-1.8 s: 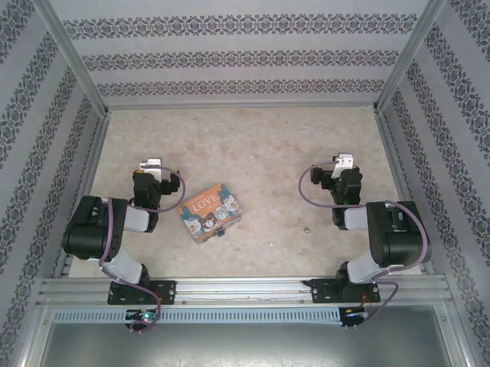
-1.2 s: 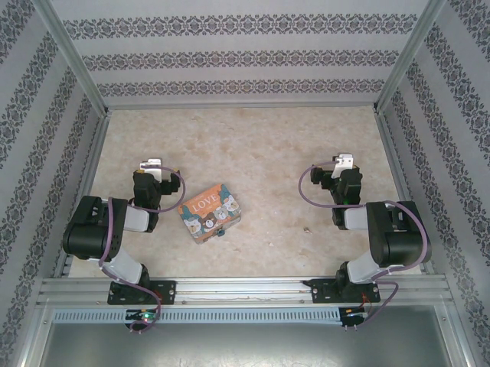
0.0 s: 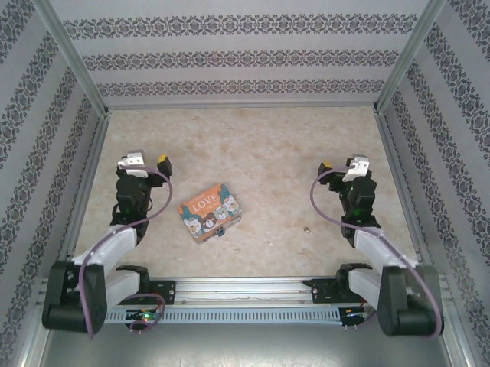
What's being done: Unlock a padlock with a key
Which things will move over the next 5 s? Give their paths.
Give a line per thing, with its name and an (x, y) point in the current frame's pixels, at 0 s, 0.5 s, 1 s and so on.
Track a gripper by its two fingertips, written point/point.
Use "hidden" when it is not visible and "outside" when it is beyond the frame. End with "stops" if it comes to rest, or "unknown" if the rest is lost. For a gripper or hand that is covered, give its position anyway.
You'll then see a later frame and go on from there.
orange LOVE tin box: (210, 213) (210, 213) (210, 213) (212, 213) (214, 212) (224, 202) (238, 191) (245, 187) (250, 184) stops
small teal padlock: (220, 232) (220, 232) (220, 232) (222, 231) (224, 231) (230, 223) (236, 211) (239, 206) (242, 202) stops
robot's left gripper: (134, 157)/(162, 154) (139, 183)/(162, 171) (159, 212)/(178, 198) (178, 226)/(195, 211) (190, 222)/(206, 208) (200, 208)/(217, 195) (217, 185)/(235, 175) (228, 170)/(247, 162) (230, 167)/(249, 162) (209, 166)/(231, 163) (194, 182)/(216, 179)
robot's right gripper: (328, 162)/(355, 165) (302, 171)/(323, 174) (253, 202)/(273, 199) (231, 206)/(251, 202) (225, 208)/(244, 203) (233, 201)/(249, 199) (247, 198)/(263, 198) (250, 198)/(266, 198) (260, 194)/(278, 195) (290, 210)/(308, 210) (302, 225)/(313, 226)

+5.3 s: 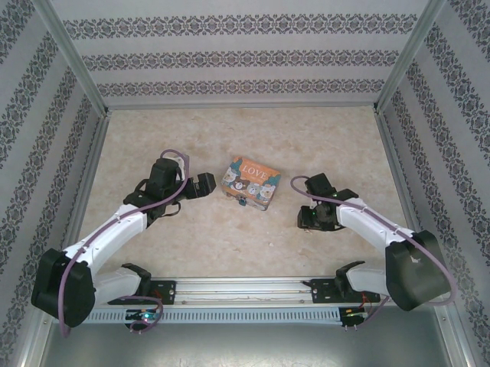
small silver key: (307, 230) hidden hidden hidden hidden hidden (278, 177) (277, 175) (273, 176) (271, 173) (269, 174)
robot's left gripper: (191, 183)/(214, 179) (191, 184)/(213, 179) (190, 183)/(212, 178) (188, 182)/(210, 177) (188, 182)/(210, 177) (206, 177)/(216, 174) (241, 177)/(243, 173) (261, 180)/(262, 176) (270, 180)/(271, 177) stops
robot's right gripper: (303, 223)/(313, 224) (302, 228)/(310, 229) (303, 229)/(311, 229) (306, 227)/(307, 227) (302, 219)/(302, 219) (288, 192)/(288, 192) (281, 180)/(281, 181) (280, 176)/(280, 176) (277, 176)/(277, 176) (275, 173)/(275, 173) (273, 174)/(273, 174)

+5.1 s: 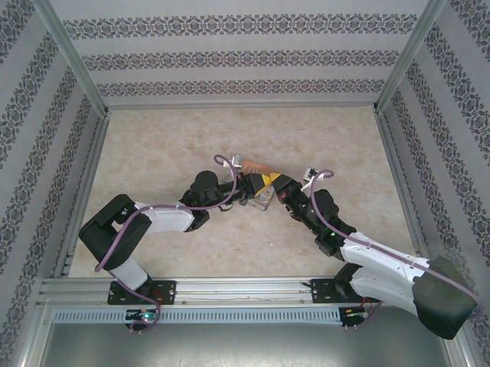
small silver key: (269, 174) (259, 180) (249, 192) (237, 214) (238, 215) (238, 214) (244, 200) (246, 185) (242, 179) stops
robot's left gripper: (271, 181)/(272, 180) (263, 179)/(263, 179) (243, 203)/(243, 203) (234, 215)/(234, 215) (235, 216)/(235, 216) (235, 216)/(235, 216) (217, 182)/(227, 189) (223, 167)/(228, 169) (238, 171)/(242, 172) stops
robot's right gripper: (272, 175)/(272, 175) (288, 171)/(289, 176) (274, 183)/(283, 178) (251, 221)/(255, 209) (240, 219)/(243, 209) (240, 215)/(240, 215) (246, 200)/(246, 200) (252, 183)/(252, 183) (245, 181)/(245, 181) (243, 178)/(243, 178) (251, 176)/(253, 174)

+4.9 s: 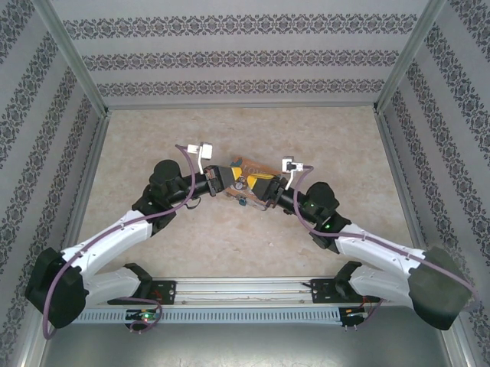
small silver key: (246, 177) (241, 176) (237, 177) (237, 177) (238, 177) (250, 181) (257, 190) (258, 189) (256, 186) stops
robot's left gripper: (241, 170)/(241, 170) (240, 171)/(240, 171) (240, 171)/(240, 171) (240, 171)/(240, 171) (239, 170)/(240, 170) (223, 177)/(232, 181) (217, 205)/(230, 208) (224, 204)/(236, 208) (230, 202)/(240, 206) (233, 201)/(243, 204) (236, 196)/(246, 199)
robot's right gripper: (249, 176)/(251, 175) (242, 178)/(244, 176) (238, 180)/(239, 178) (239, 180)/(240, 179) (240, 179)/(240, 179) (253, 184)/(253, 184) (259, 193)/(259, 193) (260, 190)/(260, 190) (257, 187)/(257, 187) stops

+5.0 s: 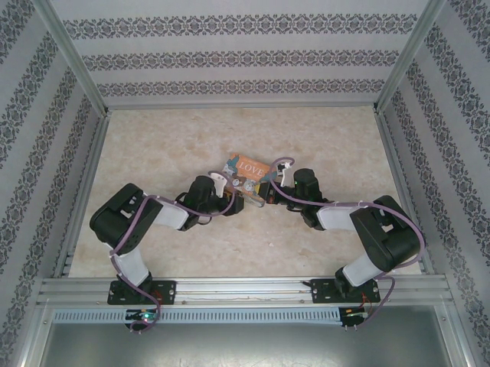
small teal padlock: (239, 198) (240, 197) (240, 196) (242, 196) (243, 195) (243, 195) (243, 194) (246, 193) stops
small silver key: (255, 186) (255, 185) (255, 185) (255, 185) (255, 185) (255, 185) (256, 184) (264, 187) (262, 207) (259, 213) (257, 210)
robot's left gripper: (236, 196)/(246, 199) (239, 195)/(247, 197) (239, 194)/(247, 197) (241, 194)/(249, 196) (242, 194)/(249, 196) (243, 193)/(249, 194) (244, 194)/(248, 195) (245, 195)/(249, 195) stops
robot's right gripper: (256, 186)/(256, 186) (256, 186)/(256, 186) (256, 186)/(256, 186) (256, 186)/(256, 186) (256, 186)/(256, 186) (255, 186)/(255, 186) (256, 185)/(256, 185) (266, 188)/(266, 188) (265, 214)/(265, 214) (261, 216)/(261, 216) (259, 214)/(259, 214)

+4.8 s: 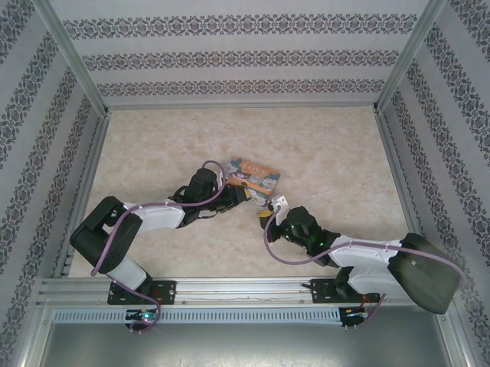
orange LOVE tin box: (253, 181) (252, 181) (252, 181) (252, 181) (252, 181) (250, 180) (248, 177) (246, 174) (246, 173) (245, 172) (250, 173)
small teal padlock: (249, 192) (250, 192) (250, 192) (250, 192) (250, 192) (249, 190) (247, 187) (246, 185) (246, 184) (245, 182) (247, 187)
small silver key: (258, 211) (256, 207) (255, 202) (254, 199) (254, 196) (253, 195) (250, 192) (248, 190) (248, 188) (247, 187) (250, 192)
robot's left gripper: (247, 197)/(250, 195) (248, 196)/(250, 194) (248, 196)/(250, 194) (248, 196)/(251, 194) (248, 196)/(251, 194) (248, 195)/(250, 193) (246, 193)/(249, 191) (244, 188)/(247, 186) (243, 187)/(246, 185) (244, 185)/(246, 183) (248, 191)/(250, 189)
robot's right gripper: (260, 215)/(260, 215) (256, 210)/(256, 210) (255, 206)/(255, 206) (255, 204)/(255, 204) (255, 202)/(255, 202) (253, 201)/(253, 201) (250, 197)/(250, 197) (246, 191)/(246, 191) (245, 190)/(245, 190) (245, 188)/(245, 188) (250, 196)/(250, 196)

